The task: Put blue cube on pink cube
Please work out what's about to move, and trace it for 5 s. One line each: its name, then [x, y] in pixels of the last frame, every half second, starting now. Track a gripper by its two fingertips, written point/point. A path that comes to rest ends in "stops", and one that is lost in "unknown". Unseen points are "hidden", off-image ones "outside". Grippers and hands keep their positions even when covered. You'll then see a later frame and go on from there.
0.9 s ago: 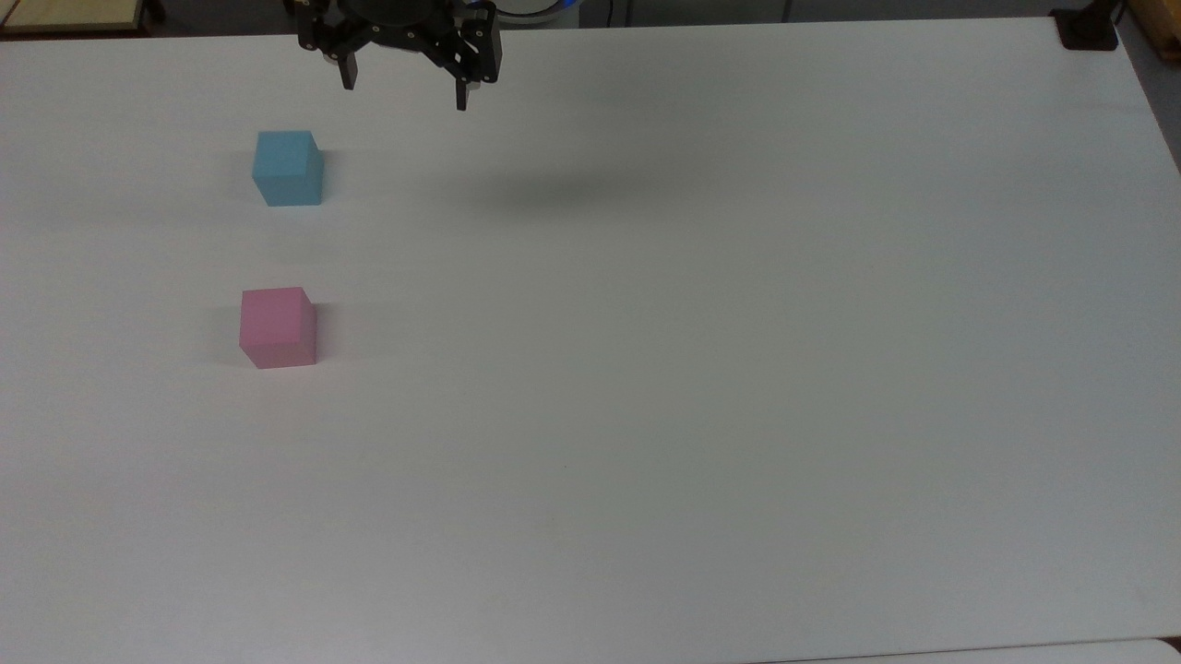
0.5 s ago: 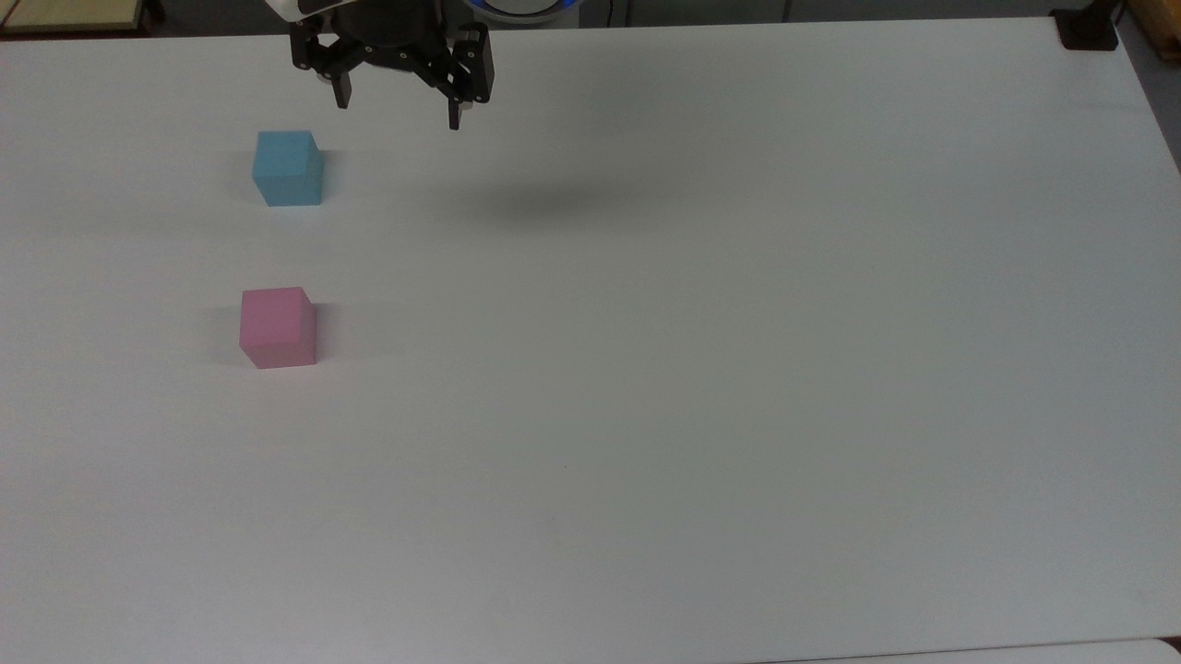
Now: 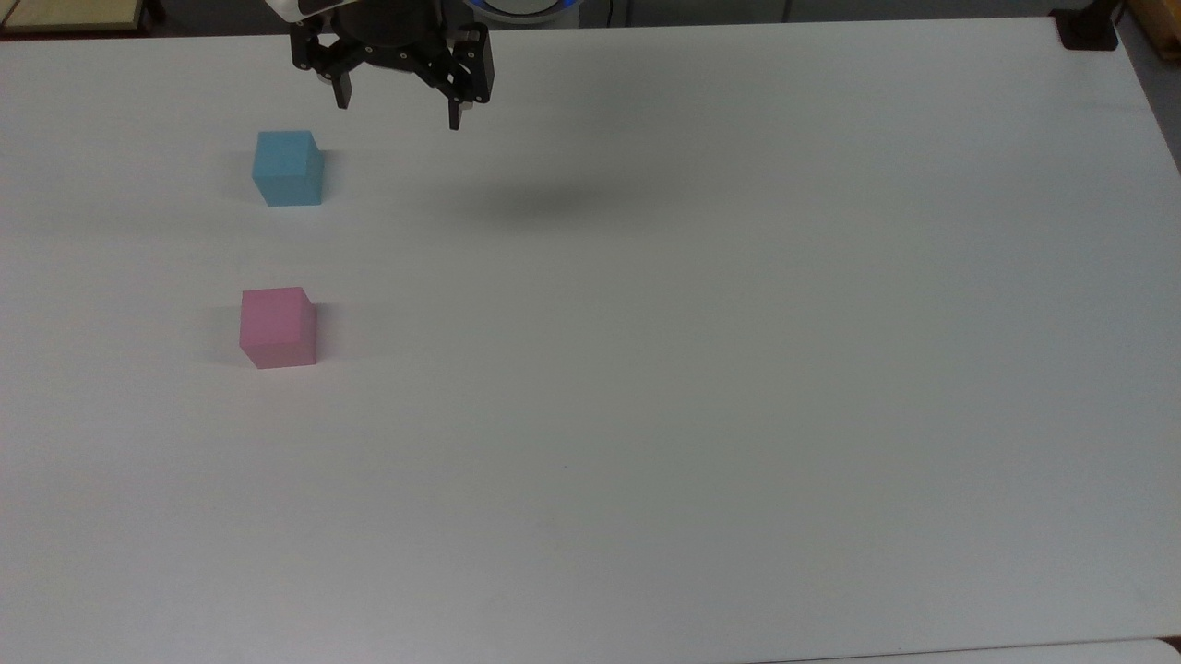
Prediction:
blue cube: [288, 168] [288, 168] [288, 168] [288, 168] [288, 168] [288, 168] [288, 168] [288, 168] [282, 168] [269, 163] [253, 140]
gripper: [348, 102]/[448, 122] [348, 102]/[448, 122] [346, 102]/[447, 122] [359, 112]/[457, 128] [306, 88]/[404, 99] [230, 66]/[322, 79] [218, 98]/[302, 112] [222, 118]/[302, 126] [238, 155]/[312, 161] [250, 158]/[298, 162] [220, 126]/[270, 132]

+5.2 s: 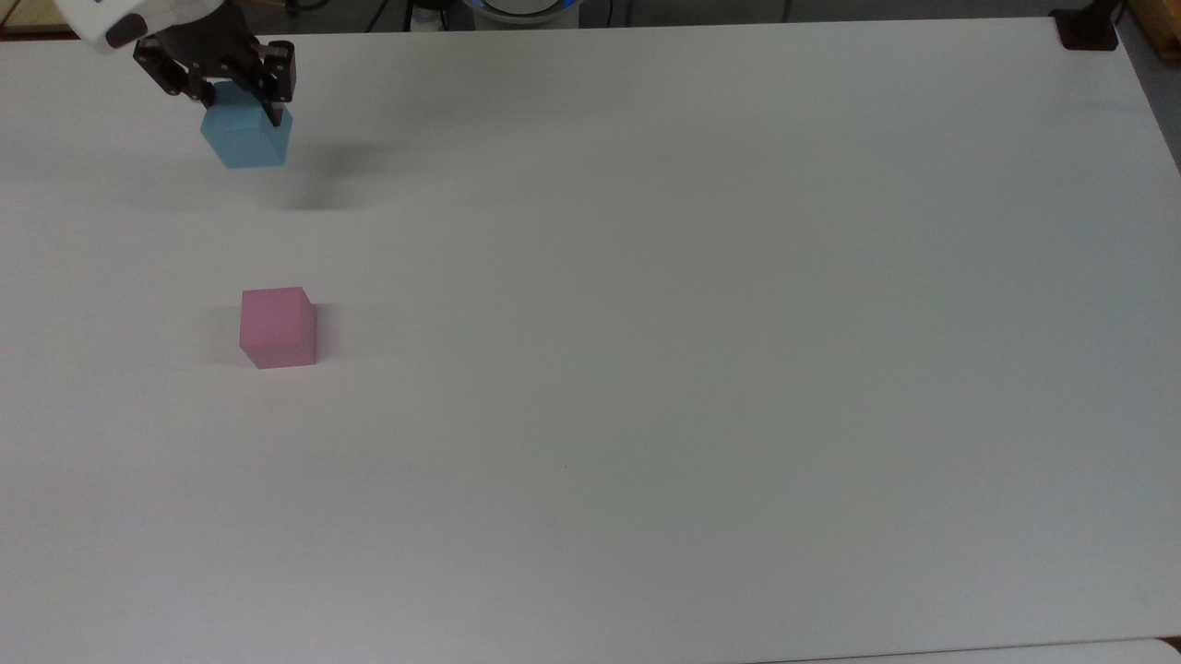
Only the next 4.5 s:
blue cube: [245, 125] [251, 137] [237, 240] [250, 297] [261, 301] stops
gripper: [222, 114]/[274, 118] [227, 125]/[282, 128] [205, 241]/[262, 246] [227, 286]/[283, 290] [230, 288]/[288, 290] [209, 284]/[300, 288] [170, 227]/[268, 243] [156, 68]/[260, 83] outside [378, 24]/[478, 24]

